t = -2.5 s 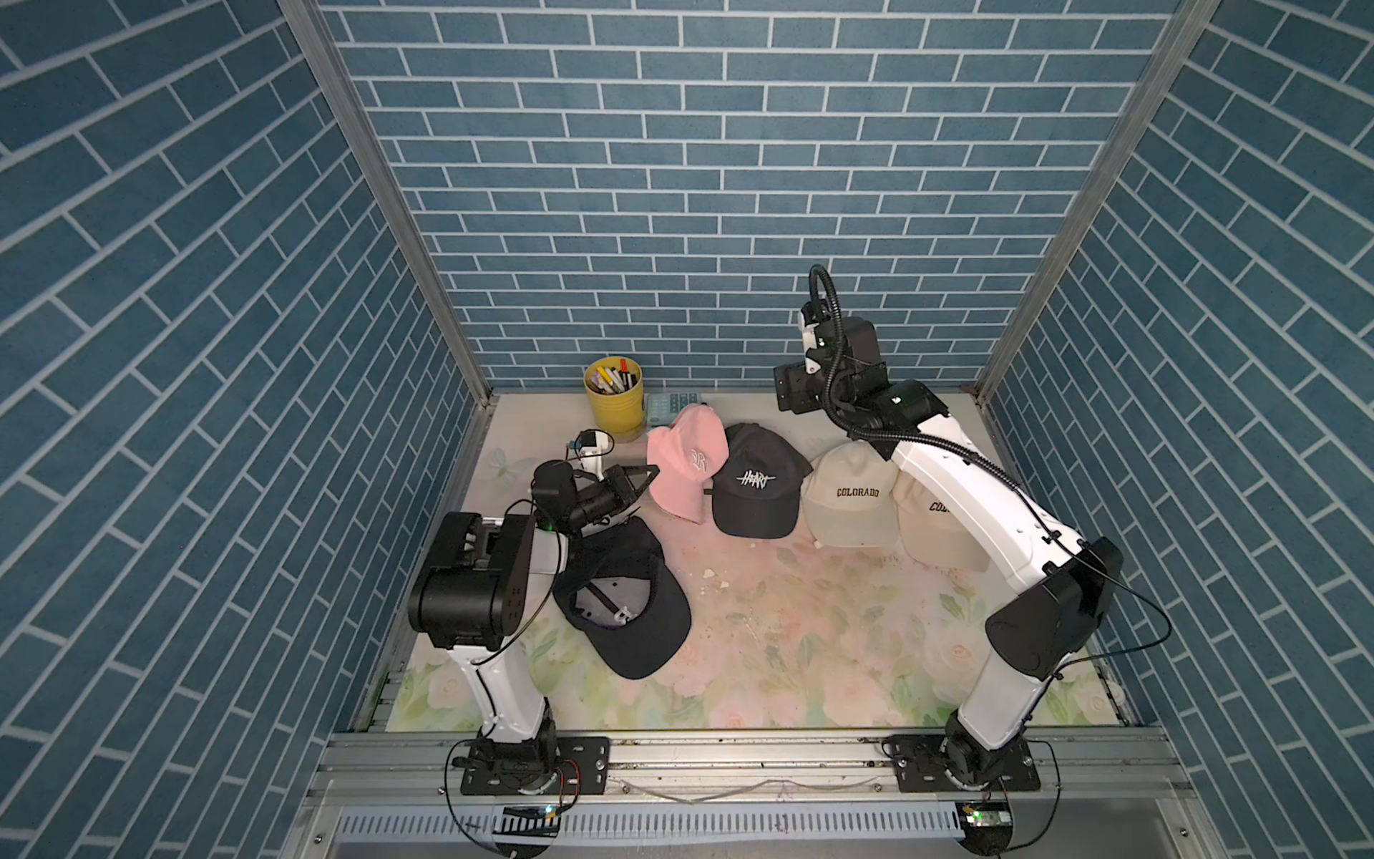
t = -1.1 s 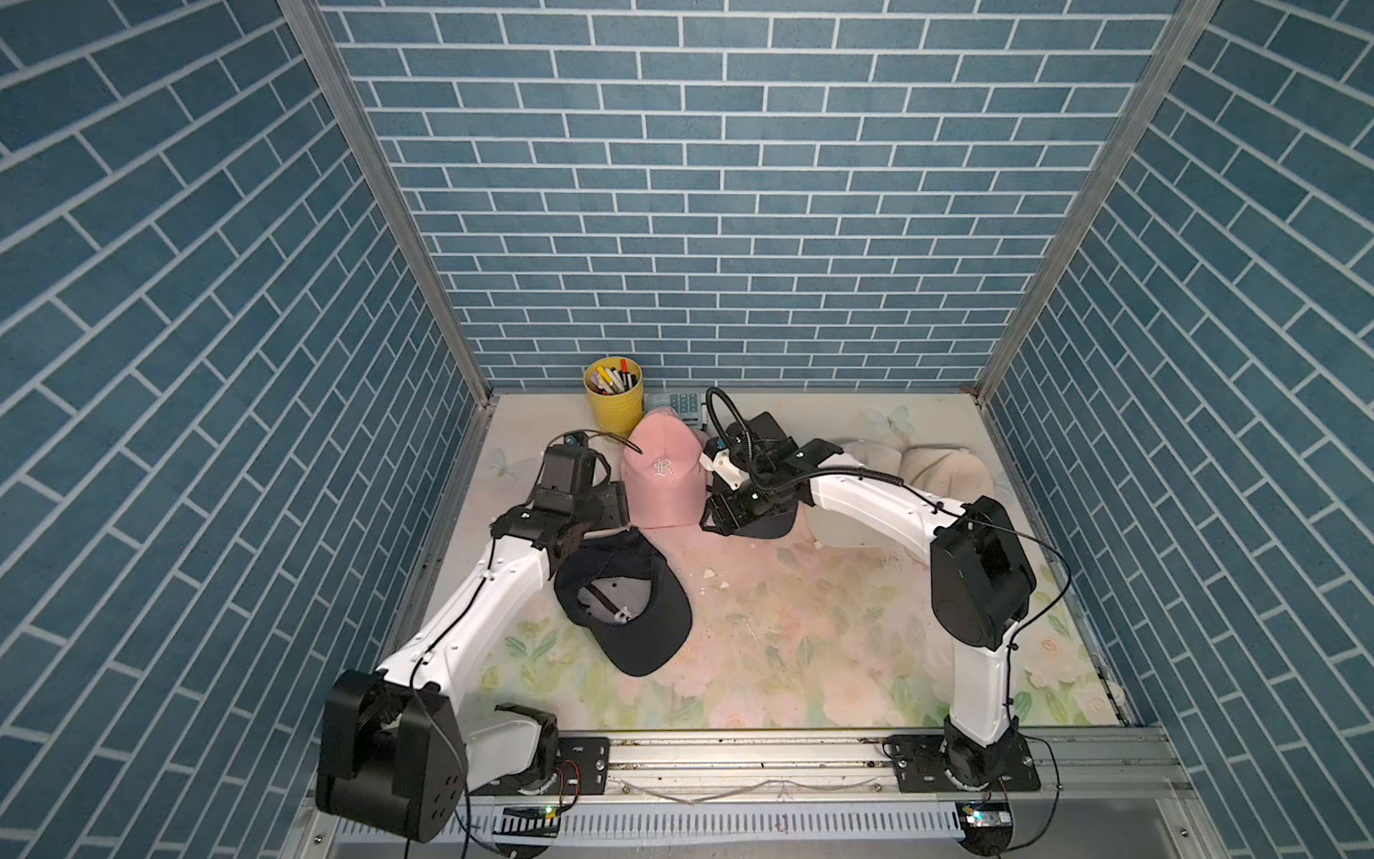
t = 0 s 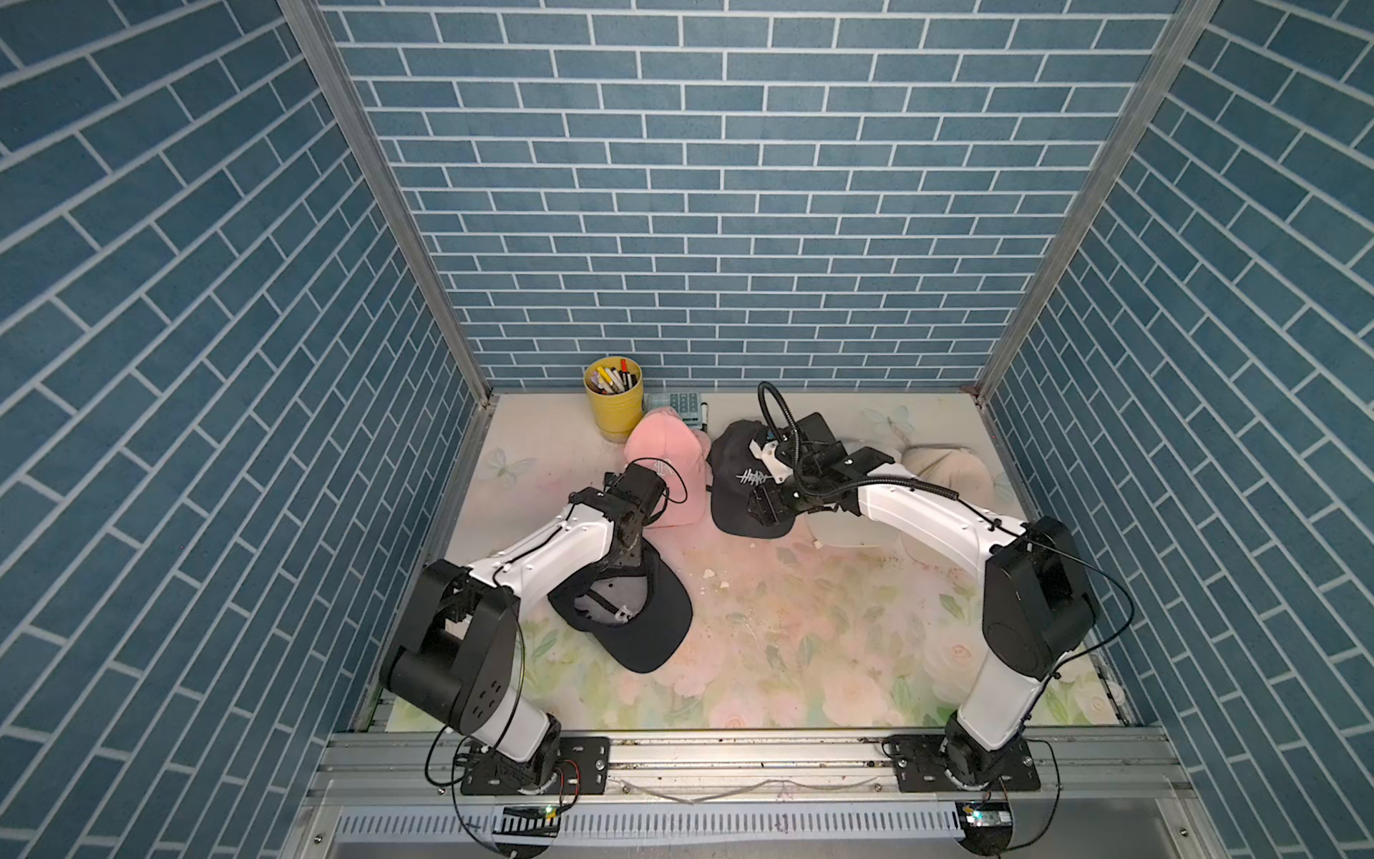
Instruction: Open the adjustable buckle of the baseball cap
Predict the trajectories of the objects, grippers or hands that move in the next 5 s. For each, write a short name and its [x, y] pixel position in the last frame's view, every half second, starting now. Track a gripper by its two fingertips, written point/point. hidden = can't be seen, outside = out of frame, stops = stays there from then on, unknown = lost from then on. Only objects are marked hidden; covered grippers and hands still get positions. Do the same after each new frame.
navy baseball cap with white R: [623, 601] [655, 571] [702, 489] [750, 472] [772, 482] [777, 480] [777, 486] [777, 495] [778, 498] [780, 494] [782, 487]
robot's left gripper: [599, 552]/[605, 553] [635, 509]/[636, 509] [706, 441]/[707, 441] [753, 410]/[755, 410] [769, 411]/[771, 412] [774, 417]/[776, 418] [763, 434]/[787, 446] [761, 414]/[783, 430] [780, 428]/[796, 442] [785, 435]/[800, 448] [777, 444]/[794, 458]
robot's right gripper: [748, 510]/[776, 498] [742, 497]/[768, 483] [767, 472]/[795, 446] [776, 452]/[801, 433] [788, 427]/[804, 418] [801, 415]/[805, 413] [806, 412]/[806, 412] [790, 434]/[791, 434] stops

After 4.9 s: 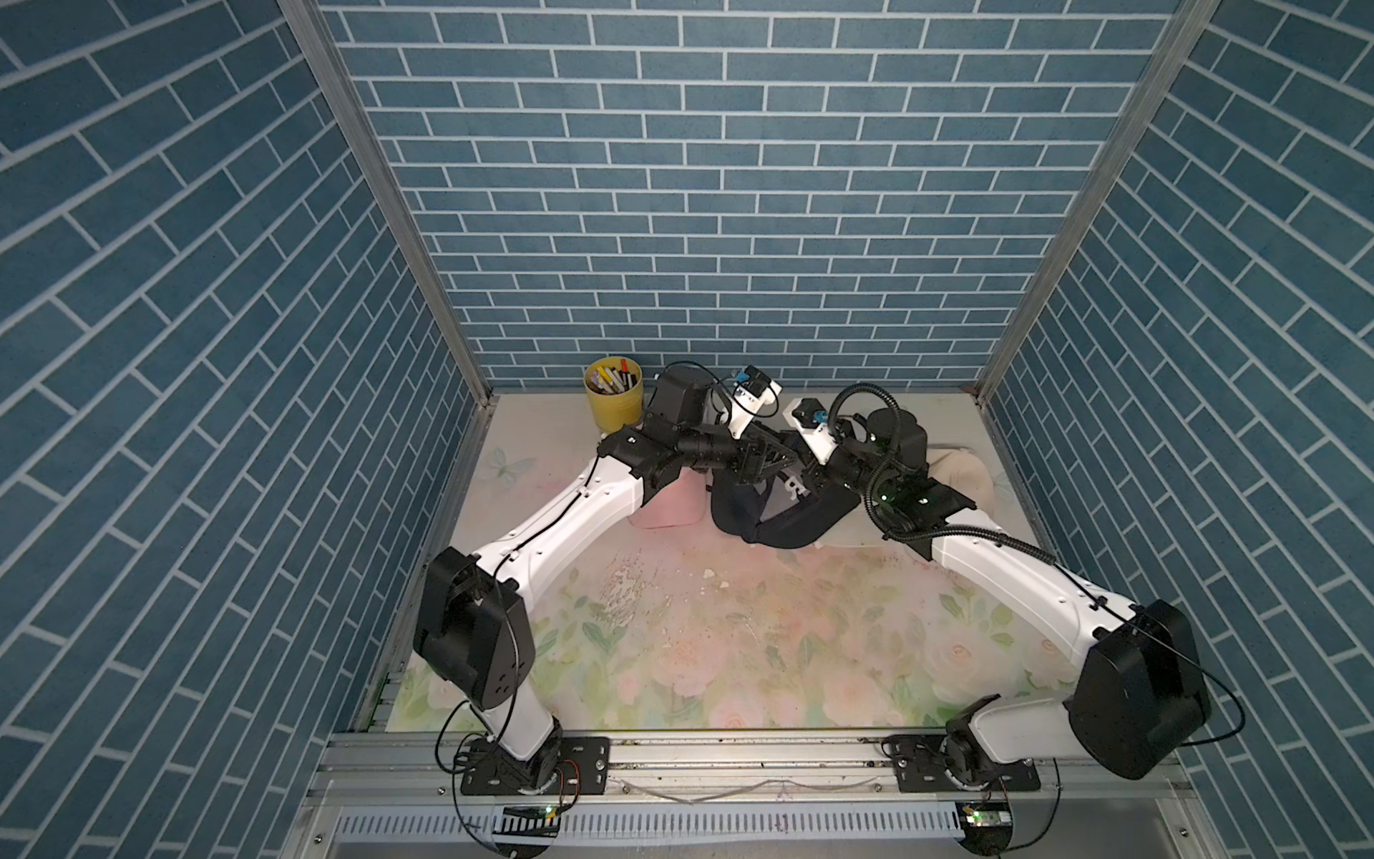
navy baseball cap with white R: [781, 490] [784, 477] [777, 475] [775, 460] [777, 458] [778, 459] [777, 467] [775, 477] [776, 475] [784, 465] [786, 454]
robot's left gripper: [781, 445]/[796, 458] [761, 434]/[785, 454] [761, 430]/[762, 432] [753, 424]/[754, 425] [761, 430]/[762, 431] [757, 424]/[779, 441] [774, 412]/[790, 430] [787, 427]/[799, 443] [795, 431]/[796, 431] [769, 422]/[770, 423] [750, 406]/[768, 420]
robot's right gripper: [780, 435]/[780, 435] [785, 415]/[785, 415] [785, 414]/[785, 414] [789, 408]/[793, 405] [786, 404]/[790, 401] [787, 405]/[787, 405] [782, 415]/[782, 415] [779, 424]/[779, 424] [781, 422]/[781, 422] [796, 407]/[796, 407] [800, 400]/[800, 400]

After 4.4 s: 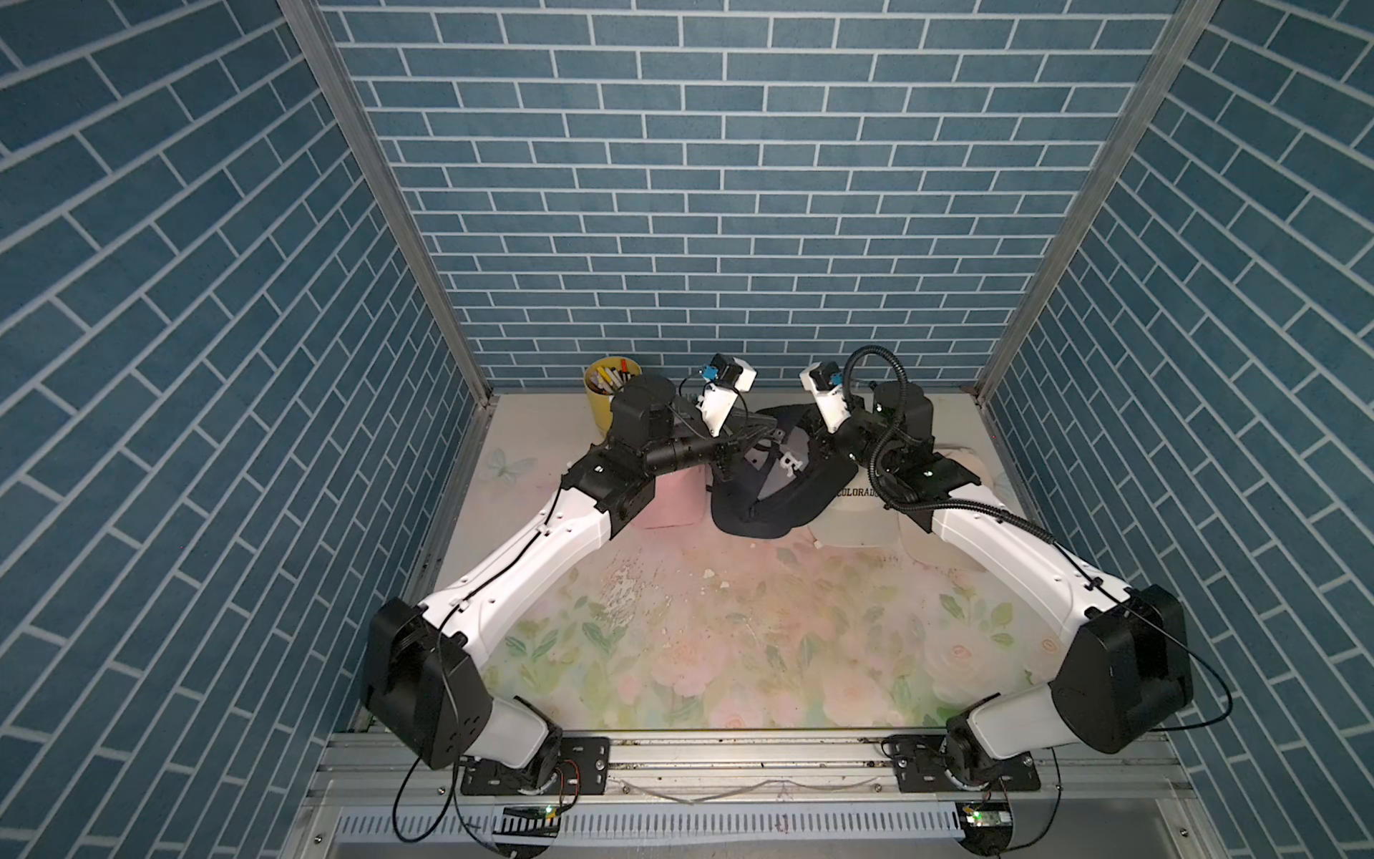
navy baseball cap with white R: [784, 466] [784, 458] [794, 429] [791, 428] [788, 426] [783, 426] [773, 428] [765, 430] [769, 442] [771, 435] [781, 422]
robot's left gripper: [774, 423]/[775, 424] [755, 409]/[766, 419] [730, 407]/[759, 423] [737, 399]/[771, 416] [749, 400]/[784, 417] [758, 390]/[784, 402] [758, 384]/[760, 385] [765, 387]/[766, 387] [767, 389]/[769, 390] [769, 391]/[771, 391] [721, 399]/[722, 400]
robot's right gripper: [792, 409]/[792, 409] [797, 402]/[797, 402] [805, 375]/[805, 375] [802, 369]/[802, 369] [800, 368]/[800, 368] [799, 367]/[799, 367] [787, 381]/[793, 380] [770, 387]/[783, 378] [775, 384]/[782, 378] [796, 381]/[797, 380] [818, 374]/[819, 374]

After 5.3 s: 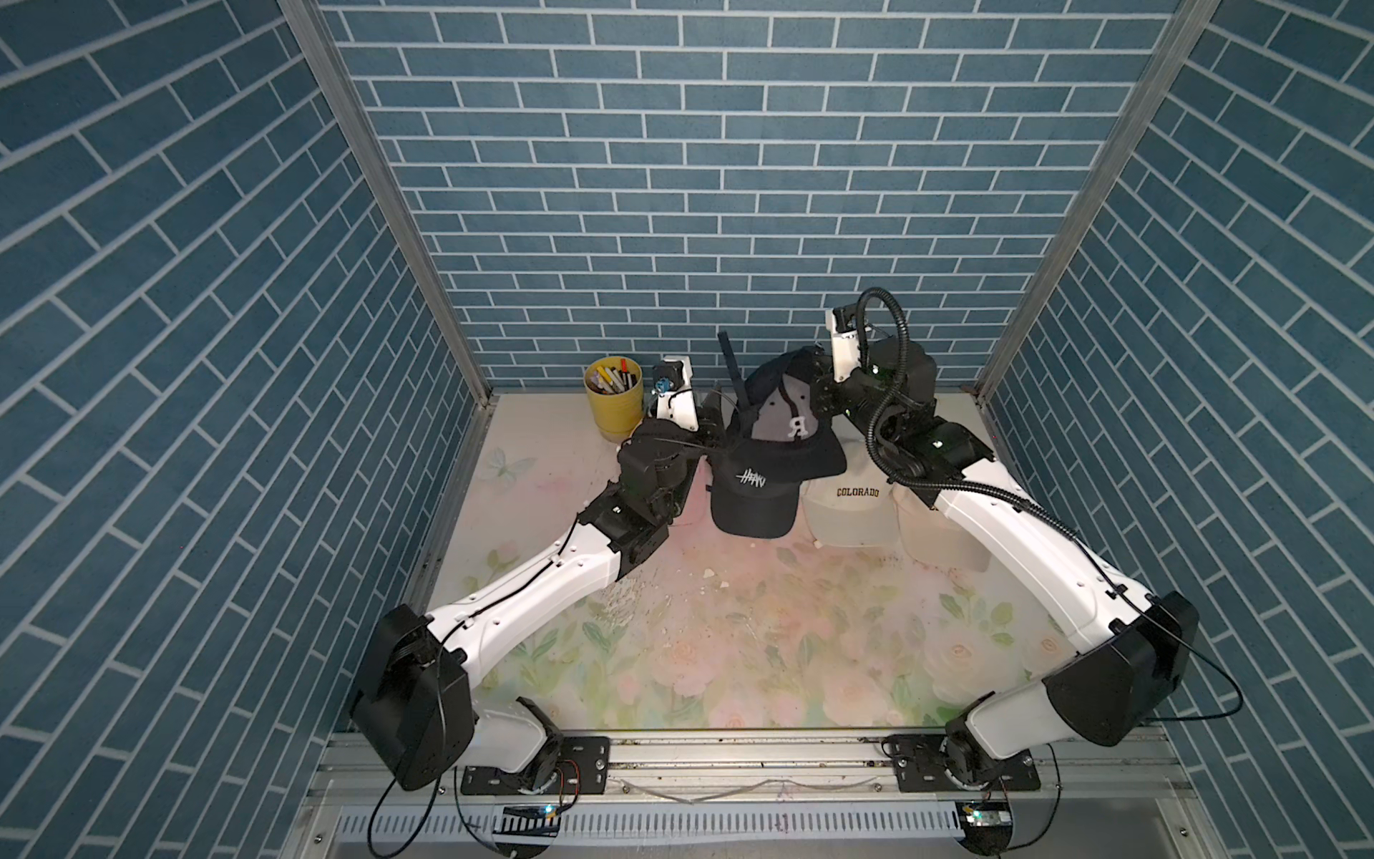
navy baseball cap with white R: [786, 414] [784, 414] [794, 432] [794, 436] [794, 440] [789, 436] [773, 423] [648, 421] [593, 429] [584, 446] [576, 463]
robot's left gripper: [690, 385]/[719, 387] [700, 427]/[734, 431] [765, 485]/[801, 496] [797, 479]/[843, 497] [780, 458]/[828, 466] [790, 460]/[793, 461] [749, 464]/[751, 465] [628, 449]/[629, 449] [572, 452]/[573, 452] [566, 475]/[567, 474] [529, 508]/[546, 498]
robot's right gripper: [814, 358]/[815, 358] [809, 352]/[810, 352] [817, 363]/[818, 363] [816, 355]/[817, 355] [814, 356]/[815, 356] [808, 356]/[812, 357] [781, 341]/[841, 346] [790, 331]/[851, 330] [798, 350]/[857, 345] [807, 354]/[866, 349] [811, 371]/[868, 366]

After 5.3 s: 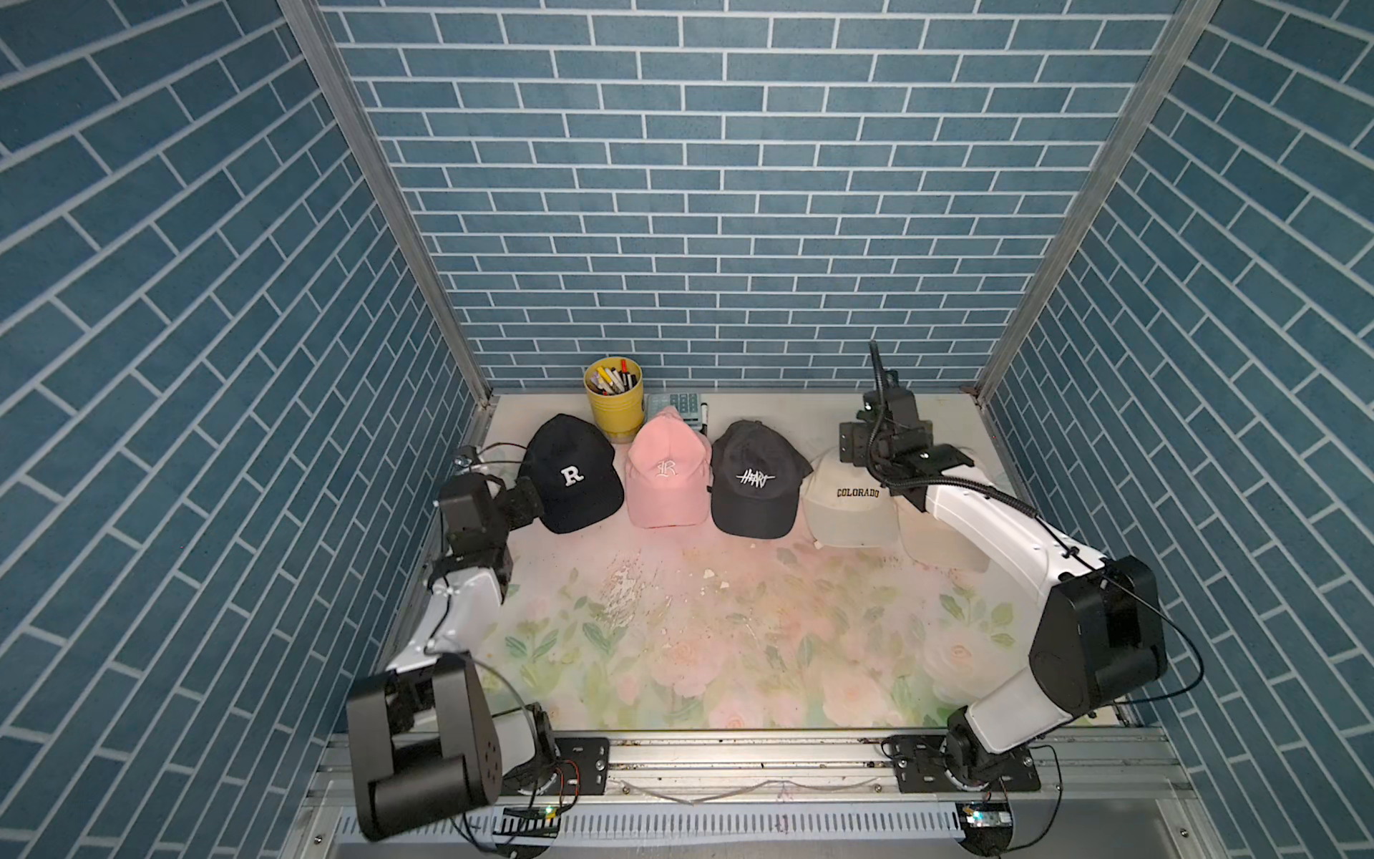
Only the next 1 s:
robot's left gripper: [481, 497]/[529, 481] [514, 518]/[568, 506] [517, 513]/[572, 502]
robot's right gripper: [853, 431]/[908, 430] [923, 501]/[977, 511] [910, 519]/[961, 525]

